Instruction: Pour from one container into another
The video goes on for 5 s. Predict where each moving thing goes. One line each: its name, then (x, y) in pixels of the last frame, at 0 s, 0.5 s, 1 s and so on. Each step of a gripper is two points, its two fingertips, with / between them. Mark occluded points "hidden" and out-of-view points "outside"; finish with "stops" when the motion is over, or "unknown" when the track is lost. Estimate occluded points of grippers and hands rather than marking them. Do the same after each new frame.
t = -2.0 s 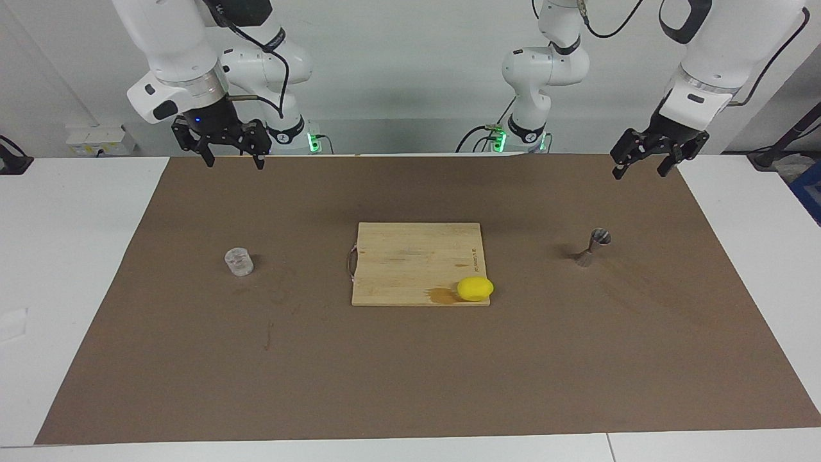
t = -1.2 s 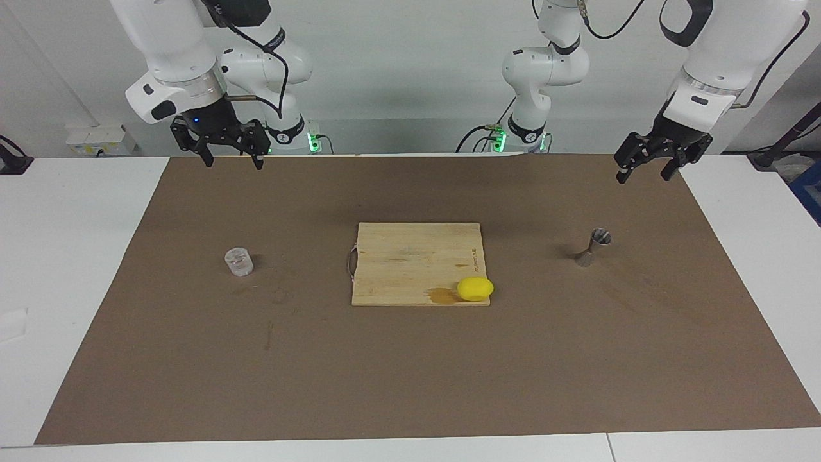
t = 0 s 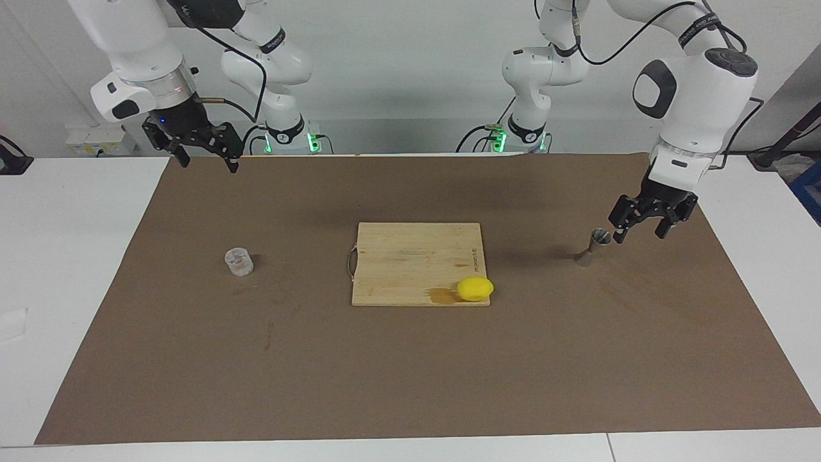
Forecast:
robot's left gripper: (621, 240)/(660, 235) (622, 221)/(654, 215) (636, 205)/(653, 207) (650, 201)/(658, 214) (648, 208)/(654, 231) (645, 204)/(654, 238) (638, 212)/(653, 247) (624, 224)/(636, 258) (618, 227)/(629, 259) (599, 227)/(608, 259) (585, 226)/(592, 258)

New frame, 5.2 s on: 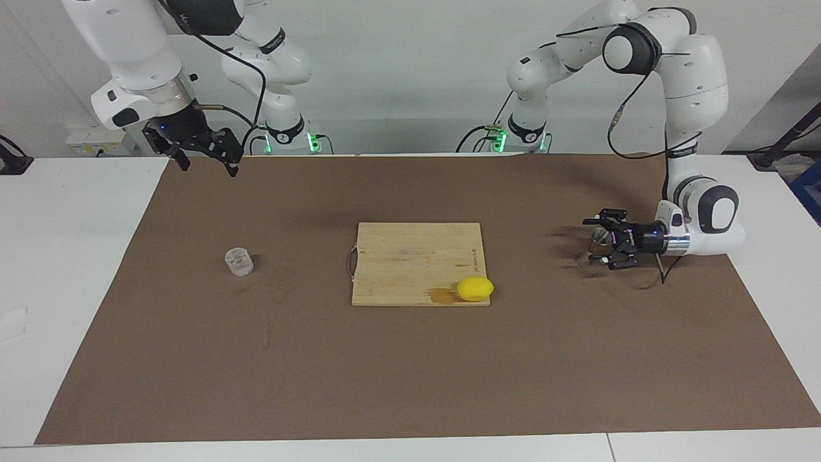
metal jigger: (593, 248) (593, 248) (593, 248) (592, 248) (589, 249) (579, 246) (544, 242) (473, 249) (433, 257) (429, 257) (415, 253)
robot's left gripper: (586, 222)/(591, 254) (594, 219)/(601, 251) (593, 222)/(599, 251) (592, 226)/(597, 248) (590, 229)/(594, 246) (586, 217)/(591, 234) (540, 215)/(543, 233) (464, 223)/(466, 242) (424, 235)/(427, 254) (420, 238)/(424, 258) (396, 234)/(400, 253)

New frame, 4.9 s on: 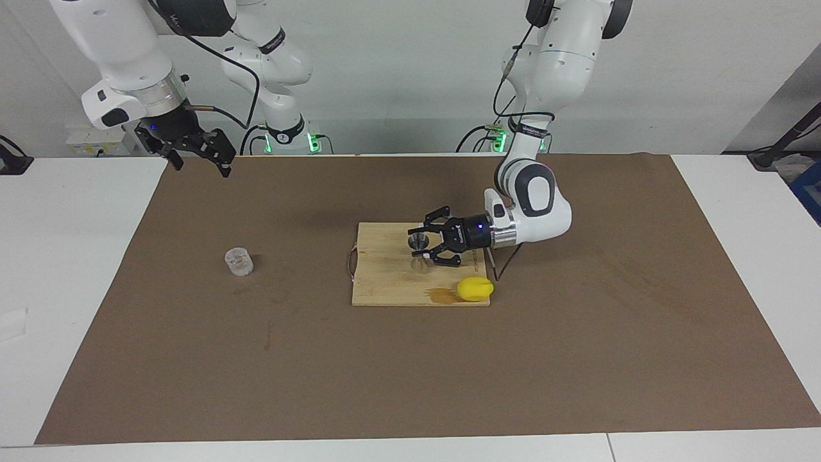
metal jigger: (418, 253) (401, 252) stops
small clear glass: (239, 262) (239, 262) (239, 262) (239, 262) (239, 262) (239, 262) (239, 262) (239, 262) (239, 262) (254, 257) (273, 251)
robot's left gripper: (399, 234)/(403, 254) (391, 236)/(395, 255) (387, 239)/(391, 258) (389, 235)/(398, 266) (405, 235)/(414, 269) (450, 228)/(457, 262) (517, 218)/(522, 249) (582, 210)/(586, 240) (635, 196)/(637, 226) (657, 179)/(663, 212) (645, 177)/(664, 214)
robot's right gripper: (181, 167)/(226, 173) (182, 167)/(227, 174) (183, 168)/(227, 174) (189, 165)/(226, 181) (211, 181)/(227, 207) (204, 207)/(203, 236) (205, 238)/(197, 268) (223, 252)/(216, 281) (243, 251)/(237, 280) (247, 256)/(243, 273) (252, 249)/(249, 265)

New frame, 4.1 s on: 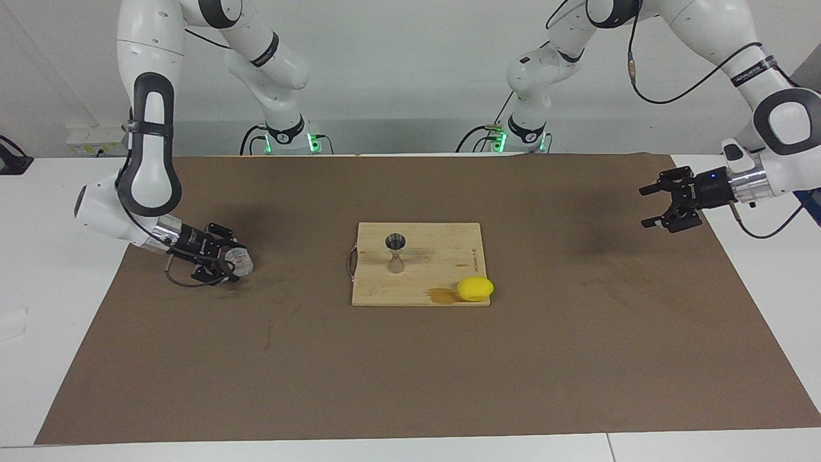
small clear glass: (239, 262) (257, 256) (276, 250) (294, 245) (313, 239) (333, 233) (353, 234) (365, 237) (371, 239) stops
robot's left gripper: (642, 193)/(644, 223) (655, 177)/(662, 211) (643, 181)/(664, 217) (626, 186)/(665, 211) stops
robot's right gripper: (244, 251)/(238, 279) (247, 256)/(243, 272) (256, 247)/(253, 263) (287, 238)/(285, 256) (301, 236)/(299, 255) (339, 230)/(338, 249) (368, 232)/(368, 251) (374, 232)/(376, 250) stops

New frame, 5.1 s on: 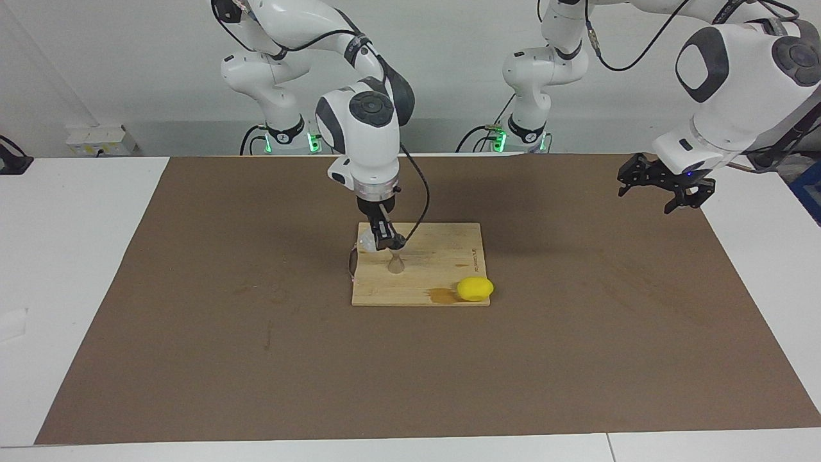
small clear glass: (372, 240) (372, 240) (371, 240) (371, 240) (353, 242) (335, 244) (317, 246) (299, 249) (281, 251) (267, 254) (255, 258)
robot's right gripper: (375, 232)/(380, 248) (374, 233)/(380, 248) (375, 232)/(381, 248) (372, 234)/(379, 249) (371, 234)/(378, 249) (375, 232)/(379, 248) (368, 235)/(369, 252) (335, 242)/(334, 261) (295, 244)/(293, 263) (264, 248)/(263, 265) (250, 254)/(249, 270)

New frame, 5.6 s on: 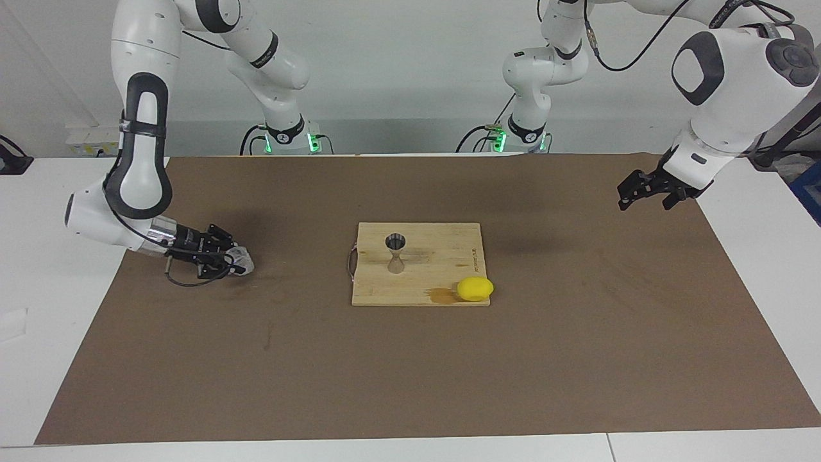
robot's left gripper: (625, 207)/(665, 204) (620, 197)/(656, 187) (623, 182)/(659, 172) (625, 172)/(661, 163) (631, 185)/(664, 174) (631, 183)/(664, 172) (612, 184)/(647, 175) (612, 184)/(648, 175) (612, 184)/(648, 175) (612, 188)/(647, 179) (616, 197)/(652, 188)
robot's right gripper: (244, 255)/(243, 271) (236, 249)/(233, 275) (220, 238)/(216, 266) (232, 226)/(248, 249) (243, 220)/(274, 233) (235, 211)/(273, 217) (220, 185)/(263, 190) (203, 170)/(249, 176) (212, 167)/(258, 172) stops

